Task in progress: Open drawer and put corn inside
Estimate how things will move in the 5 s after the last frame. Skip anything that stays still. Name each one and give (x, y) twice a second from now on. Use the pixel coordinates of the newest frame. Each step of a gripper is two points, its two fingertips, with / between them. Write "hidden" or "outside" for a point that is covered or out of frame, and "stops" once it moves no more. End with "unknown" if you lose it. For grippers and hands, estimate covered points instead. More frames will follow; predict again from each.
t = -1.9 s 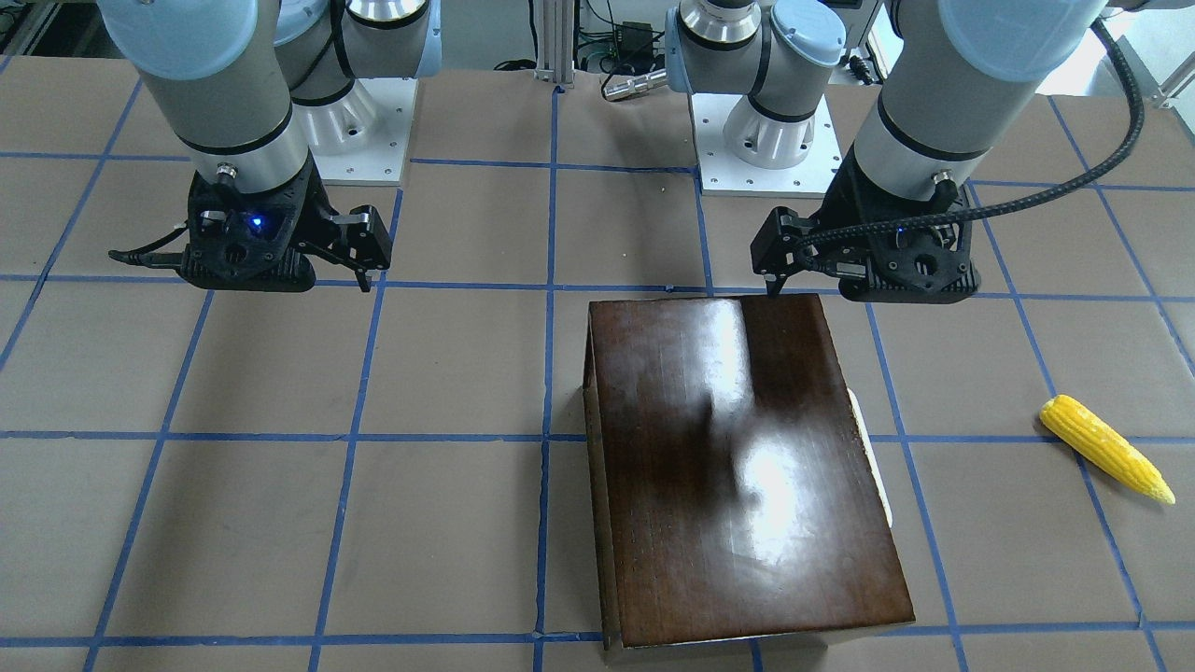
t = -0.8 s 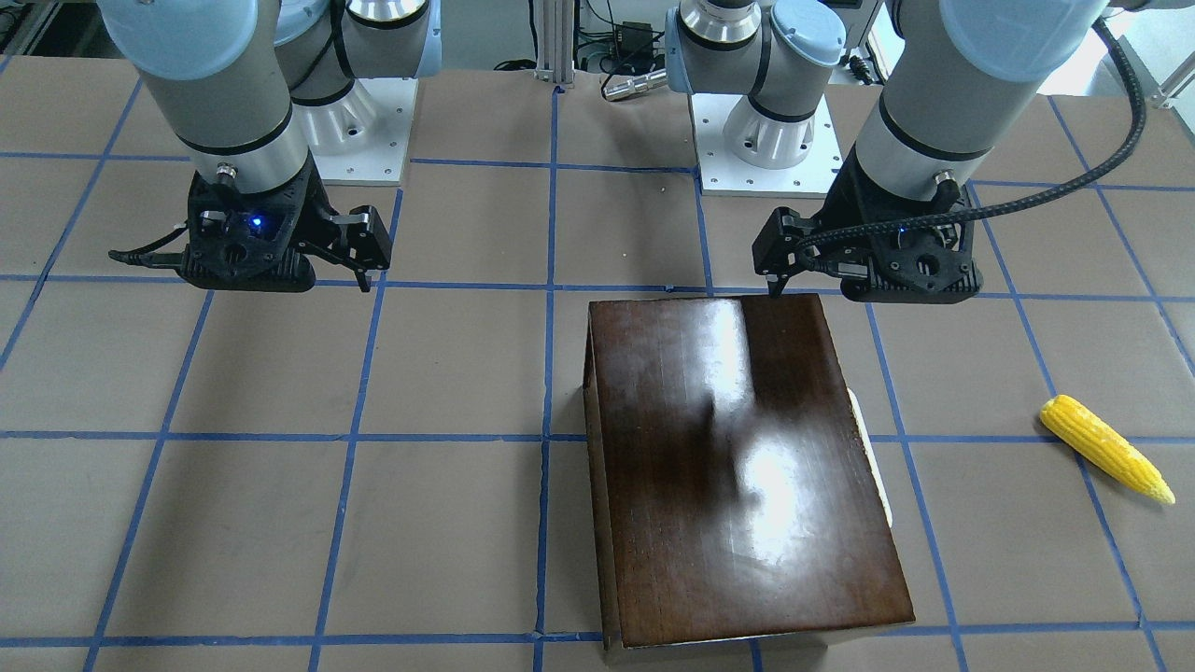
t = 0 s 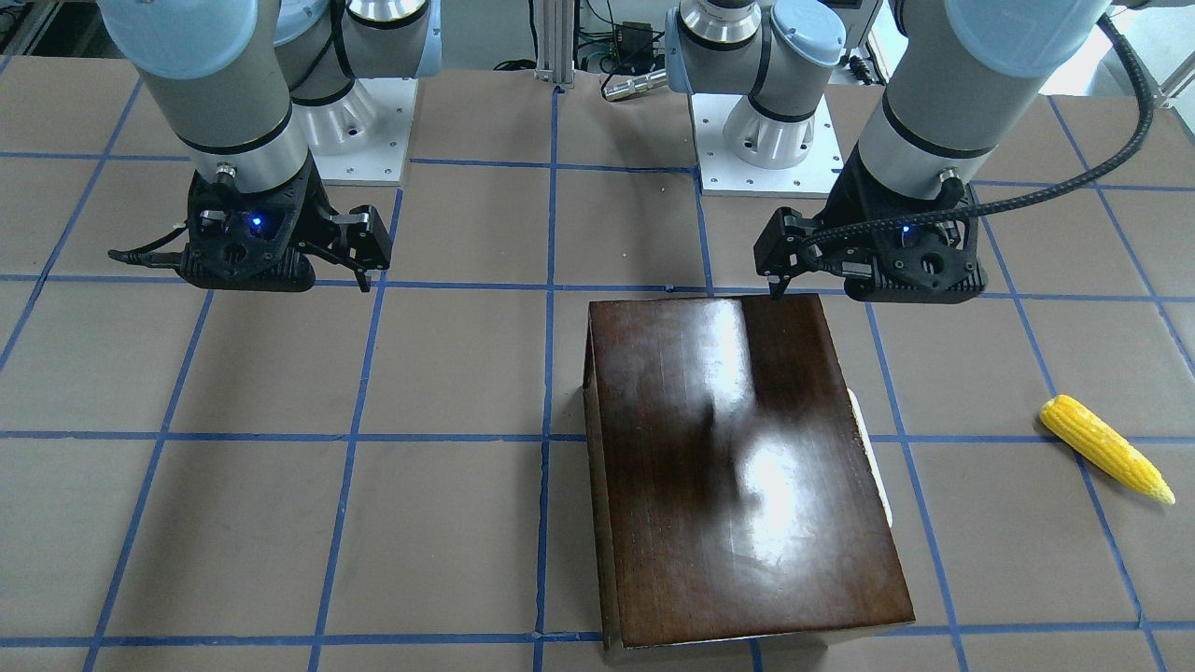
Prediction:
robot's left gripper: (867, 295)/(776, 293) (891, 296)/(799, 297) (969, 305)/(880, 313) (1062, 354)/(979, 355) (1030, 421)/(957, 409) (974, 451)/(909, 431) (939, 467)/(881, 445) (920, 482)/(866, 460) (905, 486)/(851, 464) stops

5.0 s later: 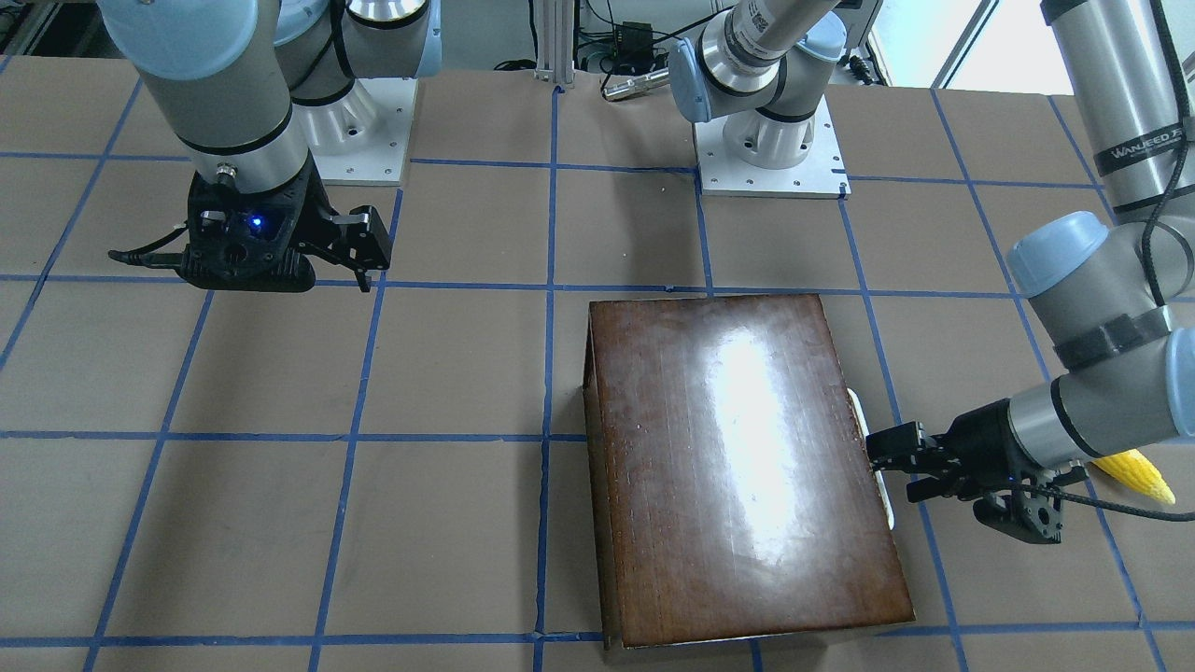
wooden drawer with white handle: (767, 467) (773, 467) (776, 467) (783, 466) (790, 465) (798, 465) (809, 464) (820, 464) (831, 463) (841, 463) (852, 462)
robot's left gripper: (903, 493)/(850, 471) (909, 496)/(856, 473) (918, 500)/(863, 475) (929, 503)/(873, 475) (940, 504)/(883, 475) (953, 514)/(895, 483) (965, 518)/(906, 485) (982, 515)/(923, 481) (994, 513)/(935, 478) (1003, 512)/(944, 476) (1021, 508)/(960, 471)

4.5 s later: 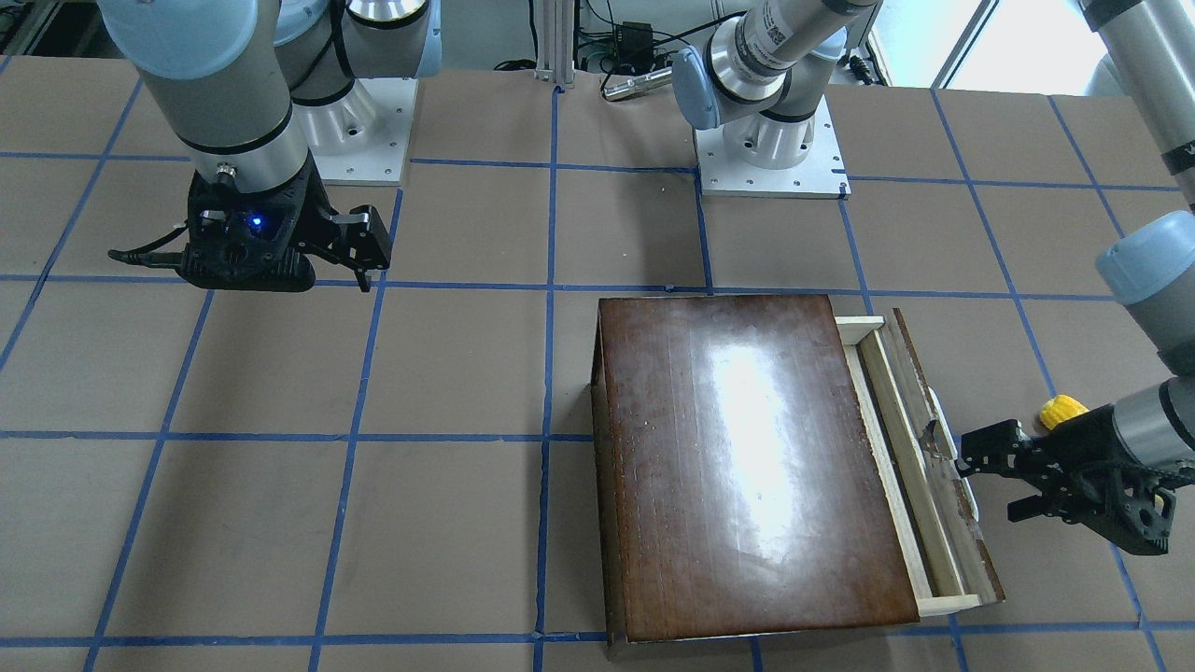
wooden drawer with white handle: (842, 463) (853, 462) (863, 461) stops
robot's left gripper: (1004, 512)/(945, 476) (1022, 508)/(962, 471) (1037, 506)/(977, 467) (1070, 482)/(1007, 449) (1143, 437)/(1078, 430) (1154, 412)/(1094, 427) (1146, 405)/(1098, 431) (1122, 419)/(1080, 449) (1122, 411)/(1079, 443) (1110, 416)/(1072, 446) (1096, 427)/(1080, 439)

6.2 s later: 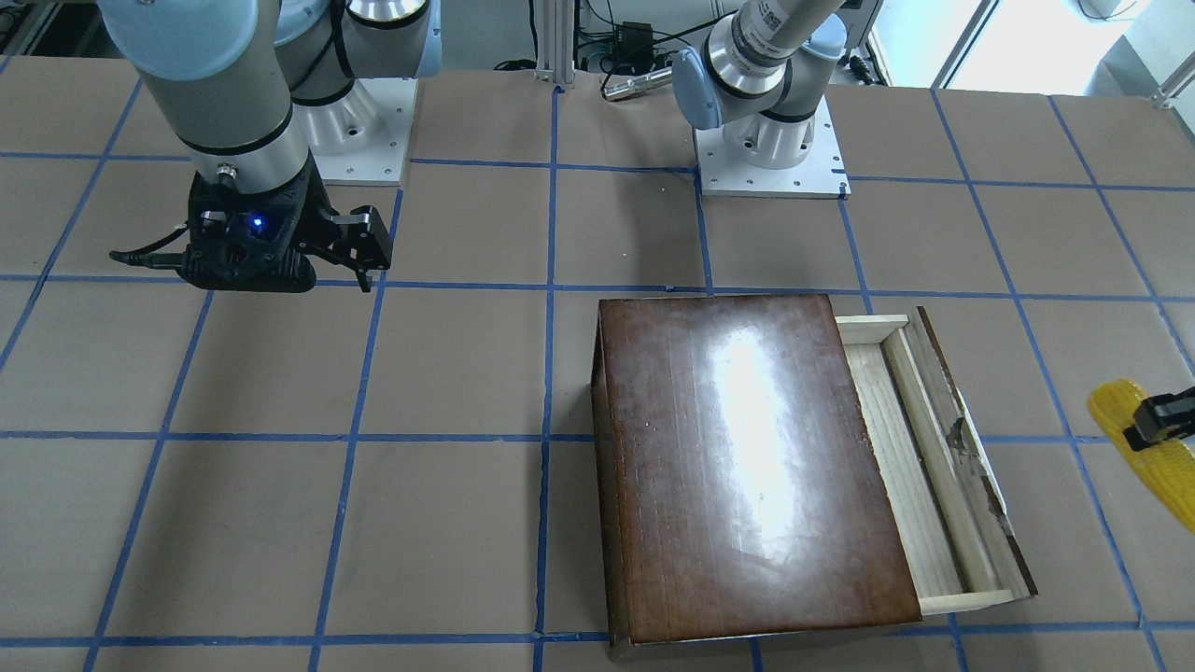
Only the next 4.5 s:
yellow corn cob: (1156, 454) (1054, 454) (977, 458) (954, 463) (932, 469) (914, 471) (904, 468) stops
robot's left gripper: (1150, 439)/(1131, 443) (1050, 424)/(1029, 424) (971, 425)/(950, 423) (939, 426)/(920, 424) (918, 435)/(900, 433) (935, 446)/(884, 440) (982, 432)/(901, 423) (998, 388)/(906, 379) (907, 346)/(813, 332) (834, 313)/(746, 303)

